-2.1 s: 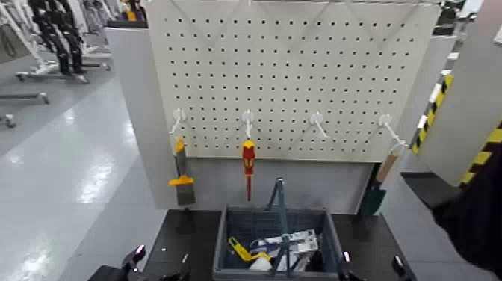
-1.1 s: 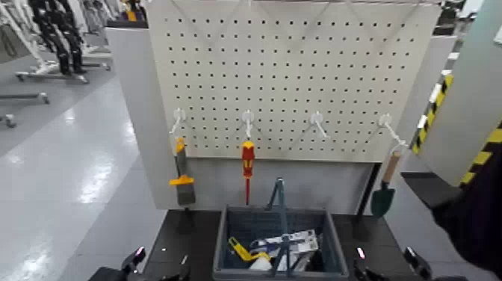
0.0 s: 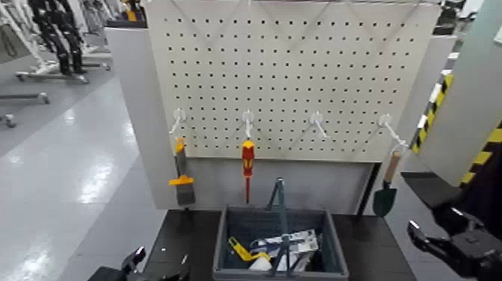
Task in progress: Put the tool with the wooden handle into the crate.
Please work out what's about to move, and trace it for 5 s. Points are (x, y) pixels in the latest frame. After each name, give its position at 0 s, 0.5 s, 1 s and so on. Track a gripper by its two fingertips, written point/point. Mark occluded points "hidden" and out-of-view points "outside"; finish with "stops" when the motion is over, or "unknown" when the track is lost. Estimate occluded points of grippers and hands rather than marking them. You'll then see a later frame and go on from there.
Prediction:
wooden-handled garden trowel: (387, 187) (378, 188) (380, 188) (382, 187) (384, 187) (383, 187) (382, 187) (389, 188) (395, 187) (396, 184) (386, 184)
robot's left gripper: (144, 252)/(187, 260) (145, 252)/(188, 259) (146, 251)/(190, 258) (149, 248)/(192, 257) stops
robot's right gripper: (410, 230)/(452, 216) (416, 218)/(452, 201) (412, 204)/(443, 186) (394, 197)/(420, 178) (383, 186)/(406, 166) (374, 178)/(392, 163) (372, 171)/(376, 168) (376, 171)/(377, 170) (387, 167)/(388, 166) (386, 165)/(387, 164) (378, 163)/(379, 162)

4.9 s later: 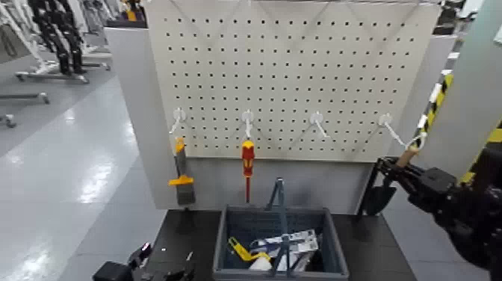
wooden-handled garden trowel: (388, 184) (375, 187) (357, 198) (339, 209) (323, 218) (307, 227) (289, 238) stops
robot's right gripper: (380, 163)/(381, 163) (370, 165)/(371, 165) (361, 171)/(362, 170) (341, 185)/(342, 185) (319, 198)/(320, 198) (308, 204)/(309, 204) (311, 203)/(325, 203) (320, 204)/(347, 201) (334, 211)/(373, 208) (339, 230)/(383, 227) (338, 250)/(385, 250)

